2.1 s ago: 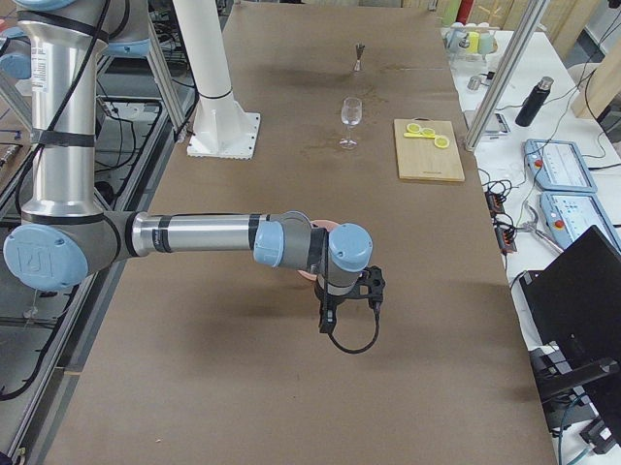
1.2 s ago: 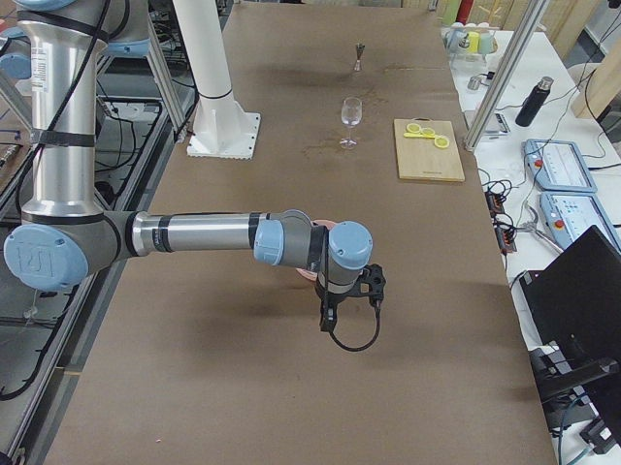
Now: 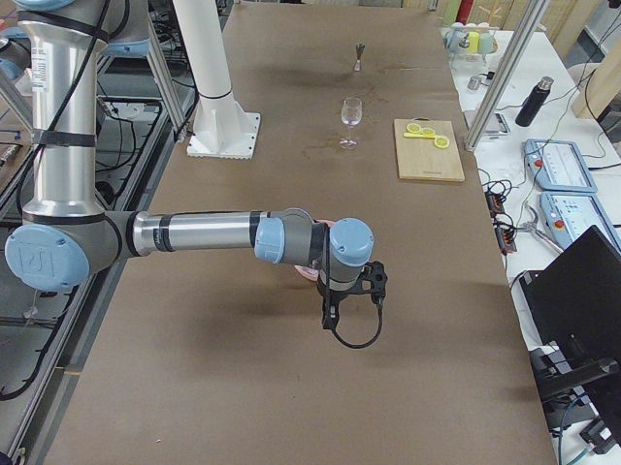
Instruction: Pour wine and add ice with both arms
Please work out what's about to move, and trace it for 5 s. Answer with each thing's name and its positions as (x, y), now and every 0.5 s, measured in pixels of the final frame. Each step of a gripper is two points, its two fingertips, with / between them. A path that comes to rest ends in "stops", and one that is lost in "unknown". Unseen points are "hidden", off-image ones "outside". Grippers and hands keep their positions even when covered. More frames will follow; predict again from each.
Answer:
robot's left gripper: outside outside outside outside/(360, 2) (353, 3)/(354, 11) (345, 22)/(348, 31) (339, 35)/(343, 43) (340, 37)/(344, 47) (344, 48)/(348, 58) (347, 49)/(352, 60) (351, 52)/(356, 63)

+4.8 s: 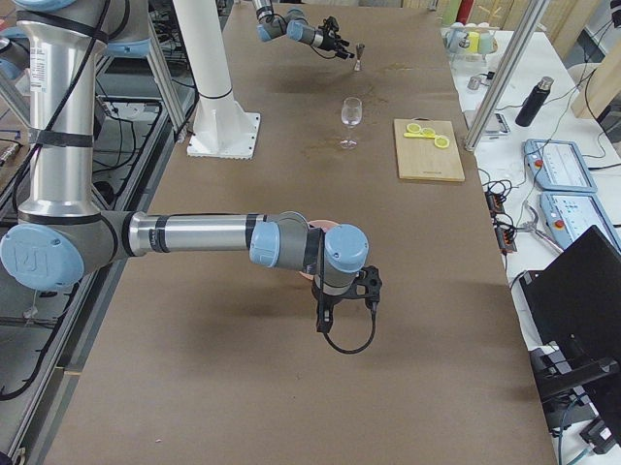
metal jigger: (358, 57) (358, 57) (358, 57) (358, 57) (358, 57) (358, 57) (359, 57) (361, 53) (365, 46) (367, 42) (361, 50)
robot's left gripper: (349, 50)/(354, 61) (352, 55)/(357, 66) (352, 56)/(357, 67) (353, 58)/(358, 69) (356, 56)/(361, 67) (359, 58)/(364, 68) (362, 59)/(365, 66) (364, 60)/(366, 62) (371, 50)/(372, 52) (376, 48)/(377, 51) (378, 49)/(379, 51)

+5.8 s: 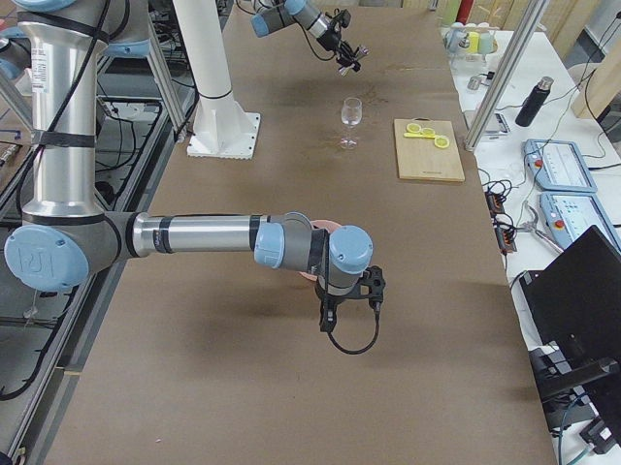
metal jigger: (353, 61) (347, 67) (341, 72) (337, 76) (335, 79) (333, 82) (334, 81) (339, 76) stops
robot's left gripper: (360, 71)/(360, 73) (351, 81)/(349, 83) (344, 86)/(343, 89) (343, 92)/(342, 95) (340, 95)/(338, 98) (335, 95)/(333, 98) (339, 91)/(337, 94) (342, 86)/(340, 89) (342, 85)/(339, 88) stops

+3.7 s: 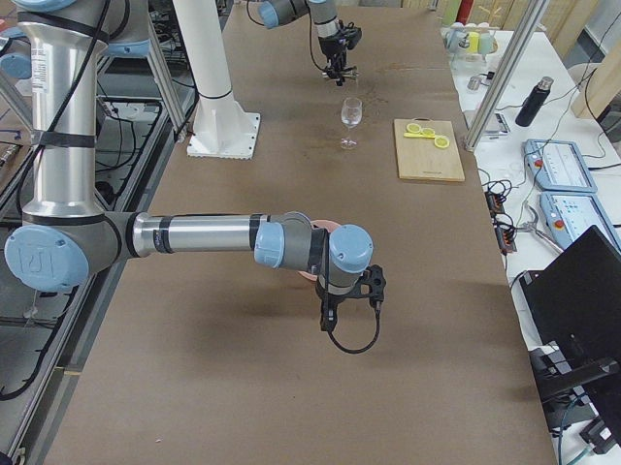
metal jigger: (341, 74) (340, 73) (340, 72) (339, 70) (340, 66) (349, 51) (356, 38) (361, 25) (364, 21) (360, 34) (357, 48)
robot's left gripper: (342, 86)/(340, 89) (341, 85)/(338, 88) (339, 83)/(337, 87) (339, 79)/(337, 83) (340, 75)/(337, 79) (348, 70)/(346, 73) (359, 50)/(359, 53) (366, 35)/(367, 37) (370, 28)/(371, 29) (363, 44)/(364, 46) (361, 57)/(362, 59)

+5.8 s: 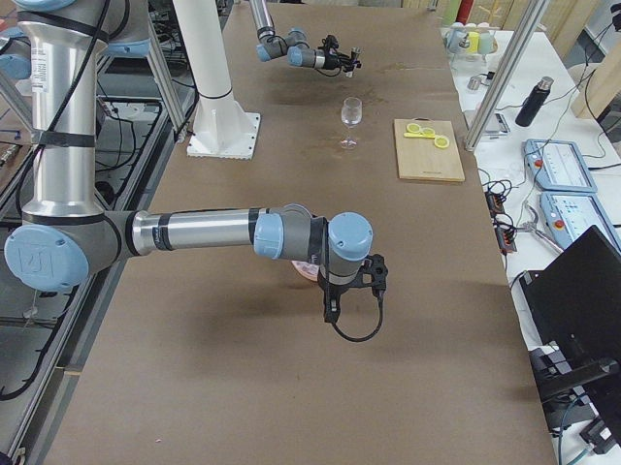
robot's left gripper: (359, 68)/(360, 70) (360, 70)/(361, 73) (360, 71)/(361, 74) (360, 71)/(362, 75) (359, 70)/(362, 76) (355, 67)/(361, 77) (354, 63)/(359, 73) (349, 63)/(354, 72) (345, 60)/(350, 70) (343, 51)/(347, 61) (343, 42)/(345, 54)
robot's right gripper: (328, 281)/(328, 315) (328, 281)/(328, 315) (328, 281)/(328, 315) (328, 282)/(328, 316) (328, 281)/(328, 315) (328, 281)/(328, 315) (328, 281)/(328, 315) (328, 281)/(328, 315) (328, 281)/(328, 315) (329, 275)/(330, 309) (335, 266)/(338, 299)

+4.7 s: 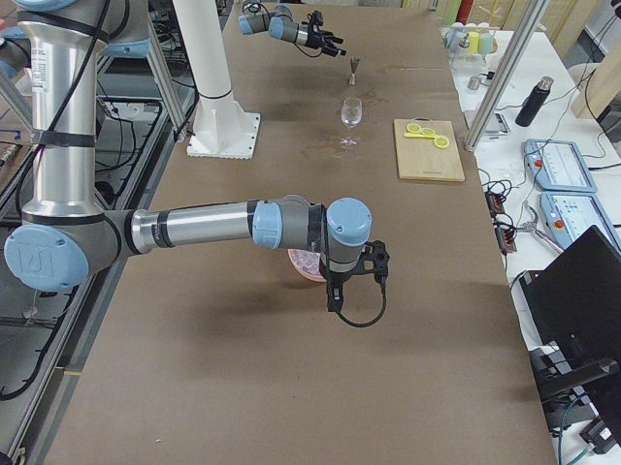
clear ice cube: hidden hidden hidden (331, 250) (331, 250) (331, 250) (331, 250) (333, 242) (335, 233) (337, 224) (358, 172)
robot's left gripper: (343, 46)/(346, 57) (344, 42)/(345, 55) (351, 39)/(349, 53) (376, 12)/(373, 24) (381, 6)/(378, 18) (378, 8)/(376, 21) (378, 7)/(377, 19) stops
robot's right gripper: (330, 272)/(332, 305) (338, 261)/(342, 294) (342, 248)/(348, 279) (343, 222)/(351, 251) (340, 213)/(347, 239) (332, 224)/(340, 247) (322, 233)/(331, 254) (319, 241)/(326, 256) (320, 246)/(323, 251) (340, 217)/(342, 223) (363, 164)/(365, 170)

